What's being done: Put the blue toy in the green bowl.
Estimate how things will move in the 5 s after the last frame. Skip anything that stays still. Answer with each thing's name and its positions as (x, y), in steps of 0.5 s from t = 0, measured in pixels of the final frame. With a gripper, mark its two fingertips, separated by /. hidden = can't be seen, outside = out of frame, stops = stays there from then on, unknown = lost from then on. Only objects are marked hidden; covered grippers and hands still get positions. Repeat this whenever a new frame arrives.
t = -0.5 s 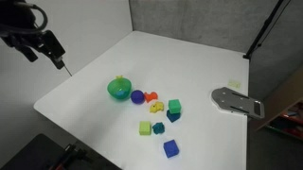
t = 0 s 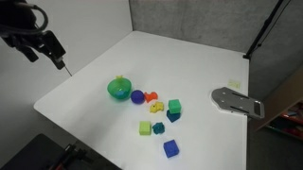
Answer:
gripper: (61, 69)/(37, 62) (69, 61)/(46, 55) (89, 52)/(71, 46) (113, 60)/(99, 53) (137, 78)/(124, 69) (151, 101)/(141, 89) (159, 117)/(150, 103) (159, 119)/(150, 106) (163, 128)/(156, 113) (163, 136)/(157, 122) (161, 128)/(158, 123)

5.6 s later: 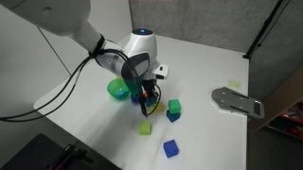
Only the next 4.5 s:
blue-teal toy animal: (151, 101) (134, 88) (120, 78) (114, 82) (116, 88) stops
gripper: (151, 101)/(150, 99) (135, 84)/(134, 82) (119, 78)/(118, 77) (115, 82)/(114, 81) (119, 84)/(112, 79) (127, 83)/(118, 75) (138, 78)/(127, 71) (140, 78)/(126, 70) (137, 76)/(120, 66) (123, 51)/(103, 40)

